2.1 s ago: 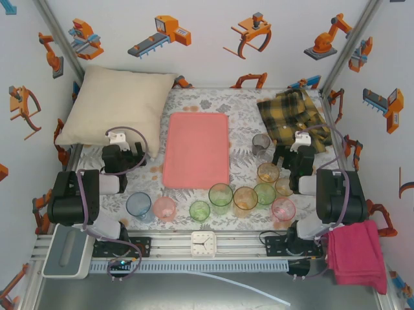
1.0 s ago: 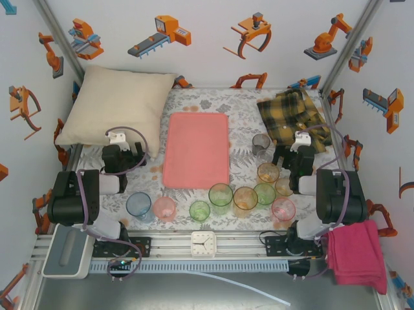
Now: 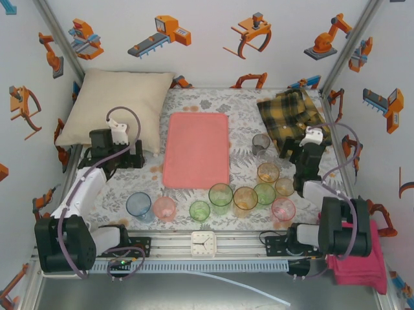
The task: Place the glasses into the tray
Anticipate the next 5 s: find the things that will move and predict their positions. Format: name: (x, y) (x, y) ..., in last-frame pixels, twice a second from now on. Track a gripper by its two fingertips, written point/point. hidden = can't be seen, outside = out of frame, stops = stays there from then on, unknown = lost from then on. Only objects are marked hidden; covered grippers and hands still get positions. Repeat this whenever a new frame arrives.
robot's left gripper: (119, 149)/(141, 151) (117, 146)/(140, 151) (110, 155)/(133, 163) (115, 164)/(129, 170) (122, 176)/(128, 179) (123, 182)/(138, 195) (125, 187)/(139, 200) (126, 185)/(140, 199) (127, 178)/(141, 190) (128, 170)/(142, 181) (127, 174)/(141, 186)
robot's right gripper: (291, 140)/(313, 145) (298, 118)/(318, 130) (281, 143)/(289, 147) (253, 145)/(268, 147) (238, 148)/(254, 148) (237, 148)/(252, 148) (231, 147)/(244, 146) (219, 163)/(234, 159) (222, 168)/(235, 164) (228, 169)/(240, 165) (225, 171)/(237, 167)

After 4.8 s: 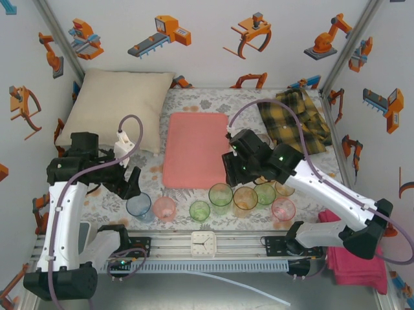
tall green glass: (221, 199) (221, 199) (221, 199) (221, 199) (221, 198) (220, 197) (220, 196) (220, 194) (218, 190) (218, 177) (218, 157)
robot's right gripper: (228, 169)/(240, 165) (223, 174)/(235, 169) (222, 178)/(232, 173) (220, 179)/(229, 174) (221, 179)/(228, 175) (223, 179)/(227, 176) (224, 177)/(225, 176) (224, 176)/(226, 175) (223, 174)/(225, 173) (220, 162)/(222, 161) (224, 139)/(226, 139)

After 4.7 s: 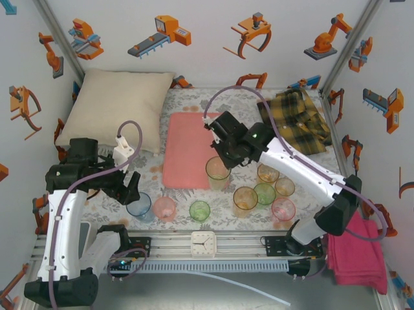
tall green glass: (218, 172) (219, 150) (219, 127) (219, 113) stops
robot's right gripper: (223, 155)/(224, 154) (224, 128)/(226, 127) (227, 107)/(228, 106) (229, 98)/(230, 97) (230, 98)/(233, 98) (228, 97)/(232, 96) (225, 95)/(234, 93) (227, 86)/(237, 84) (237, 83)/(247, 82) (251, 117)/(255, 117) (253, 142)/(259, 142)

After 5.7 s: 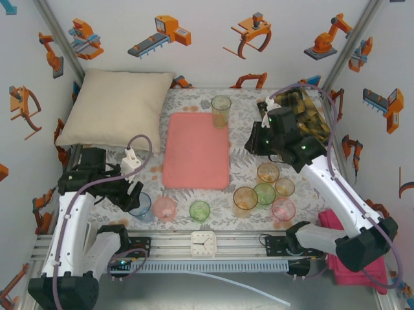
tall blue glass: (140, 207) (140, 207) (140, 207) (140, 207) (137, 207) (137, 198) (144, 184) (155, 167) (172, 139) (184, 124) (193, 116)
robot's left gripper: (131, 185)/(142, 196) (133, 185)/(142, 195) (134, 188)/(141, 194) (135, 189)/(139, 193) (135, 191)/(136, 192) (131, 180)/(133, 181) (138, 166)/(139, 167) (154, 146)/(156, 148) (173, 117)/(174, 118) (186, 101)/(187, 102) (192, 100)/(194, 101)
robot's right gripper: (249, 136)/(256, 136) (249, 137)/(256, 137) (246, 135)/(253, 136) (245, 135)/(252, 135) (245, 134)/(252, 134) (244, 134)/(251, 135) (244, 135)/(251, 135) (247, 136)/(254, 136) (252, 137)/(259, 138) (256, 142)/(264, 143) (258, 146)/(266, 146)

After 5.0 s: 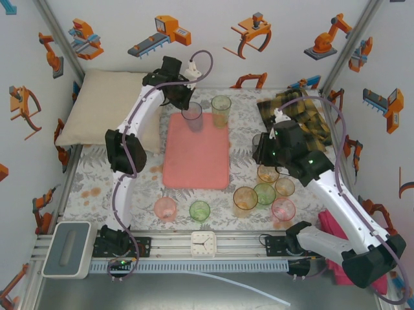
robot's left gripper: (192, 100)/(193, 101) (195, 98)/(197, 100) (195, 96)/(197, 98) (193, 94)/(198, 98) (192, 92)/(199, 99) (186, 88)/(199, 99) (179, 79)/(195, 92) (184, 118)/(196, 138) (219, 154)/(226, 174) (236, 154)/(244, 174) (240, 159)/(248, 179)
robot's right gripper: (258, 146)/(266, 146) (258, 149)/(266, 149) (257, 149)/(265, 150) (256, 149)/(264, 150) (256, 149)/(264, 150) (255, 148)/(263, 149) (254, 144)/(263, 145) (275, 140)/(284, 143) (285, 151)/(294, 155) (287, 159)/(296, 163) (286, 164)/(296, 168)

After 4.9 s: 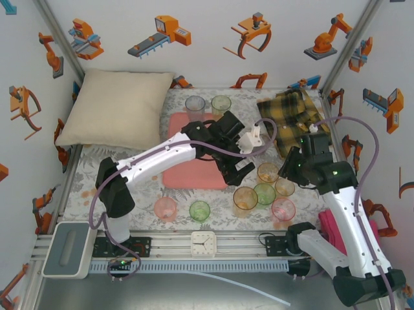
tall amber glass: (245, 201) (245, 201) (245, 201) (245, 201) (244, 201) (241, 201) (240, 200) (240, 198) (238, 195) (232, 183) (221, 161)
robot's left gripper: (239, 158)/(247, 177) (241, 166)/(248, 185) (240, 170)/(247, 187) (240, 170)/(246, 187) (242, 174)/(248, 188) (244, 177)/(248, 186) (245, 179)/(246, 182) (246, 179)/(247, 181) (244, 178)/(245, 180) (238, 166)/(239, 169) (211, 129)/(212, 131)
robot's right gripper: (287, 163)/(296, 167) (287, 166)/(296, 170) (288, 168)/(297, 172) (289, 169)/(298, 173) (293, 170)/(303, 174) (296, 170)/(306, 174) (296, 171)/(305, 175) (295, 171)/(305, 175) (295, 171)/(305, 175) (295, 170)/(305, 175) (293, 167)/(302, 172)

